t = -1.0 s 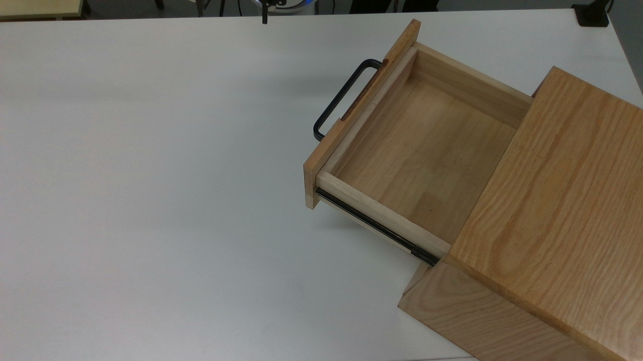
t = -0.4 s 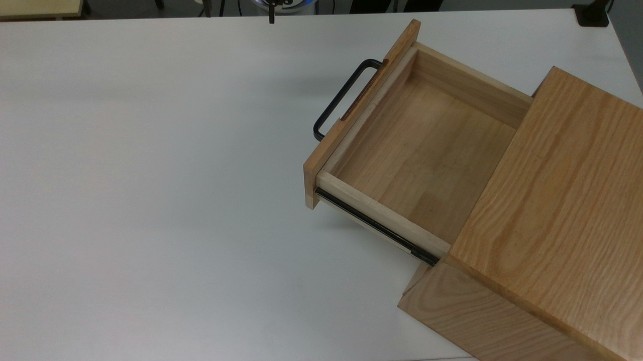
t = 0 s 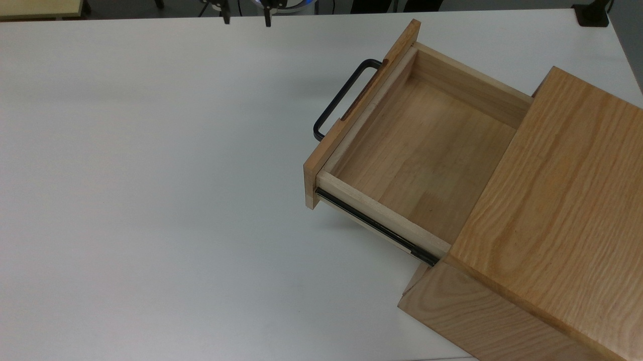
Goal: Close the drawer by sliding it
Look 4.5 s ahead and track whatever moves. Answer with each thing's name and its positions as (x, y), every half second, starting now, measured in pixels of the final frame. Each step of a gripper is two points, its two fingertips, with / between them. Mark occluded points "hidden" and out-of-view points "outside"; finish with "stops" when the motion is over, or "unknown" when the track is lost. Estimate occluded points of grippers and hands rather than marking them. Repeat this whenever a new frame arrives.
wooden drawer with black handle: (427, 152) (427, 152) (427, 152) (444, 162) (484, 183) (528, 207) (554, 222) (560, 225) stops
gripper: (230, 22)/(268, 25) (256, 50)/(257, 50) (286, 84)/(286, 84) (329, 118)/(329, 118) (382, 131)/(382, 131) (438, 155)/(438, 155) (468, 156)/(468, 156) (471, 160)/(471, 160) (389, 145)/(389, 145) (272, 64)/(272, 64)

